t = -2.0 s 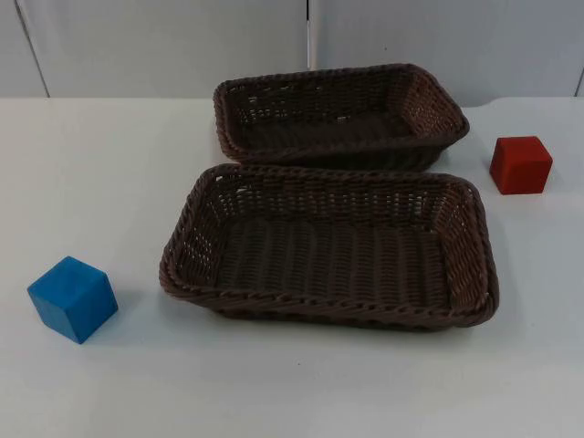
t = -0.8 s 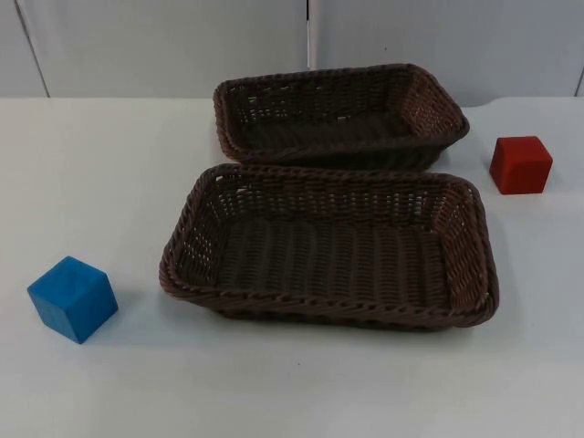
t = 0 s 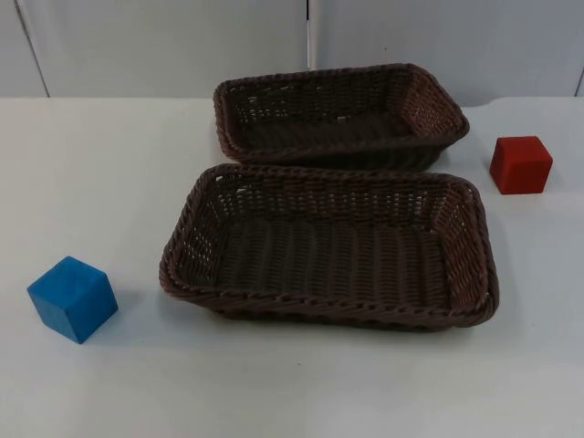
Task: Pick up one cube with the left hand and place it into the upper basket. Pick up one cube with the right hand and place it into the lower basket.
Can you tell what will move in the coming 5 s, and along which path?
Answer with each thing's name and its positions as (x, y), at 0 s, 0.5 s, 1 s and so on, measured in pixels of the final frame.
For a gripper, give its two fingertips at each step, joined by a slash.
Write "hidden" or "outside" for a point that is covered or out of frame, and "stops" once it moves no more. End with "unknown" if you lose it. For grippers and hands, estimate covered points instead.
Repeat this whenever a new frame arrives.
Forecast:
blue cube: (73, 299) (73, 299) (73, 299) (73, 299) (73, 299) (73, 299) (73, 299) (73, 299) (73, 299) (73, 281) (67, 189)
robot's left gripper: outside outside outside outside/(21, 171) outside/(57, 216) outside/(76, 232) (6, 259)/(86, 275) (29, 294)/(102, 313) (30, 305)/(101, 324) (49, 313)/(88, 324) (33, 206)/(77, 214)

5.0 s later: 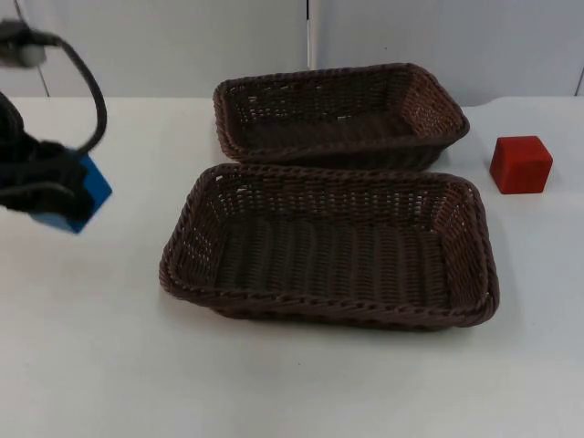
blue cube: (67, 189) (63, 149) (75, 109) (102, 40) (193, 51) (267, 52) (308, 72) (310, 109) (310, 123) stops
robot's left gripper: (33, 206)/(77, 214) (27, 167)/(75, 172) (41, 136)/(87, 138) (66, 52)/(110, 49) (167, 68)/(207, 70) (244, 61)/(280, 63) (296, 74)/(329, 76) (293, 101)/(325, 104) (291, 122)/(322, 127) (287, 124)/(326, 130) (289, 53)/(332, 58)

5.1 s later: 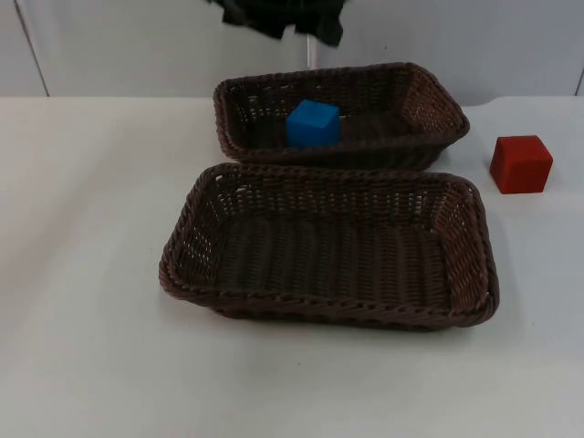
robot's left gripper: (289, 27)/(333, 32) outside outside outside outside outside outside outside outside outside outside

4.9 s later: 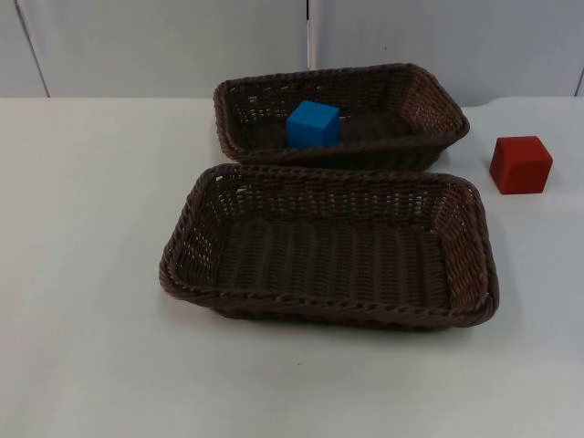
red cube: (521, 165) (521, 165) (521, 165) (521, 165) (521, 165) (521, 165) (520, 165) (541, 164) (574, 121) hidden hidden
robot's right gripper: outside outside outside outside (511, 156)/(582, 147) (496, 171)/(563, 164) (493, 174)/(553, 167) (516, 174)/(551, 170) (569, 127)/outside outside outside

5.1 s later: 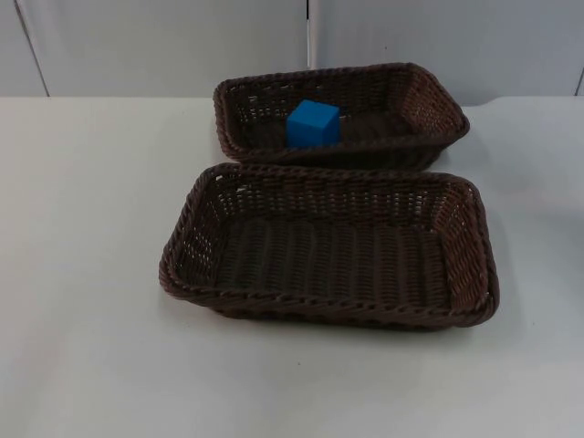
red cube: hidden hidden hidden (420, 153) (392, 187) (363, 220) (340, 247) stops
robot's right gripper: outside (513, 84)/(554, 67) (442, 104)/(480, 82) (399, 163)/(435, 144) (330, 208)/(363, 190) (324, 252)/(355, 234) (315, 262)/(360, 237) (314, 169)/(368, 144) (337, 90)/(397, 67) (418, 58)/(483, 32) (538, 43)/outside

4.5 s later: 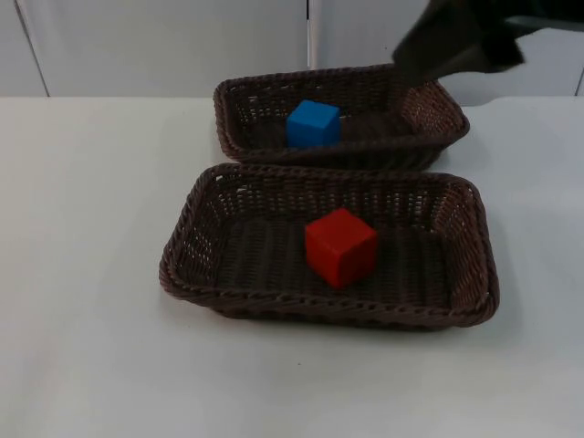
robot's right gripper: (418, 58)/(483, 32) (538, 43)/outside outside outside outside outside outside outside outside outside outside

